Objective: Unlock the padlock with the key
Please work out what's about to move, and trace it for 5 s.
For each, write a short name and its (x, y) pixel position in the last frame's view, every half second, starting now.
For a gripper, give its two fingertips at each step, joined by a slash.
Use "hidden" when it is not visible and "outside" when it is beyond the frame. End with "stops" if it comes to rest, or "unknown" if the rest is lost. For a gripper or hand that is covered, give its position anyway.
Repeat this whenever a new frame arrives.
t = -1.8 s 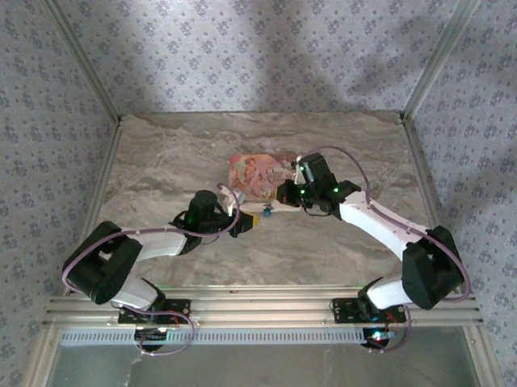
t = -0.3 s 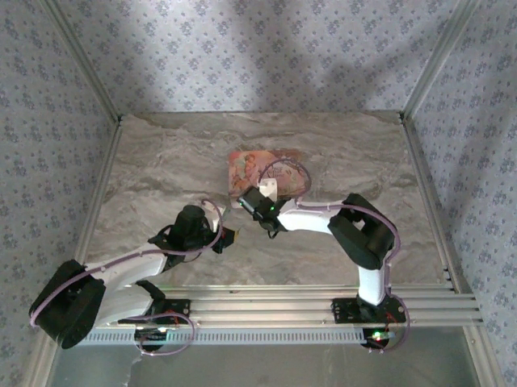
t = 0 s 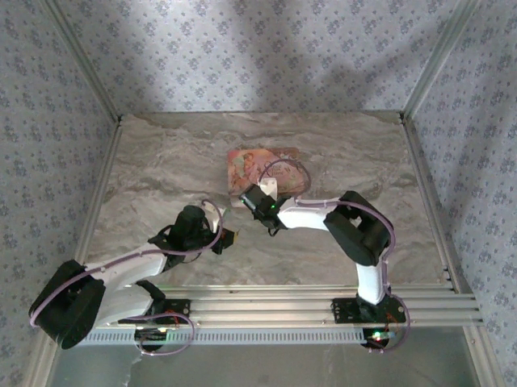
pink illustrated bag: (264, 177) (264, 177) (263, 173) (262, 173) (262, 172) (280, 180) (286, 188) (275, 186) stops
small metal key: (238, 231) (237, 231) (237, 231) (235, 231) (234, 232) (243, 233) (254, 230) (261, 225) (267, 218) (271, 210) (271, 210)
robot's left gripper: (235, 235)/(236, 235) (235, 234)/(235, 234) (234, 235)/(234, 235) (233, 235)/(233, 235) (232, 236)/(232, 236) (240, 238)/(240, 238) (252, 233)/(252, 233) (260, 226)/(260, 226) (265, 219)/(266, 220) (269, 213)/(269, 213) (269, 211)/(269, 211)
robot's right gripper: (262, 205)/(273, 204) (261, 205)/(271, 204) (258, 198)/(269, 197) (259, 198)/(269, 198) (261, 198)/(267, 198) (287, 205)/(292, 206) (282, 210)/(287, 211) (278, 206)/(282, 207) (274, 204)/(277, 206) stops

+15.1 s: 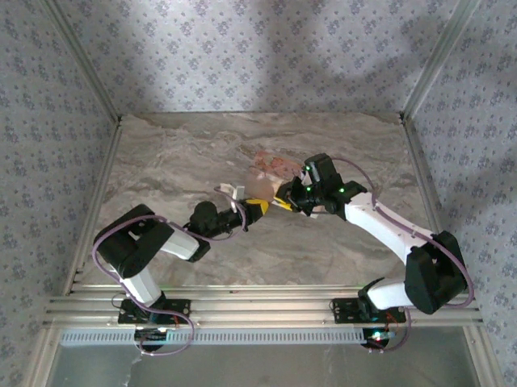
small metal key: (270, 202) (270, 202) (272, 203) (272, 204) (271, 205) (272, 204) (273, 203) (273, 202) (274, 203) (273, 205) (272, 214)
robot's left gripper: (267, 203)/(267, 203) (266, 202)/(267, 202) (268, 204)/(268, 204) (268, 204)/(268, 205) (267, 206)/(267, 206) (268, 205)/(268, 205) (269, 204)/(269, 204) (270, 203)/(270, 203) (270, 202)/(270, 202) (271, 205)/(271, 205) (269, 215)/(269, 215)
robot's right gripper: (276, 197)/(279, 201) (276, 197)/(279, 200) (276, 197)/(279, 200) (276, 197)/(279, 200) (276, 197)/(279, 201) (275, 198)/(278, 201) (275, 197)/(278, 200) (276, 196)/(278, 200) (274, 198)/(277, 200) (274, 200)/(277, 202) (272, 210)/(275, 212)

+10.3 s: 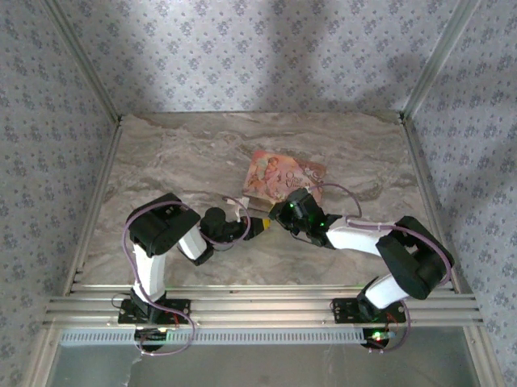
robot's right gripper: (273, 211)/(275, 213) (272, 212)/(274, 214) (267, 212)/(274, 218) (266, 213)/(275, 221) (267, 209)/(275, 216) (269, 211)/(273, 214) (267, 211)/(270, 213) (268, 212)/(271, 214) (268, 218)/(276, 223) (269, 215)/(280, 223) (275, 218)/(285, 227)

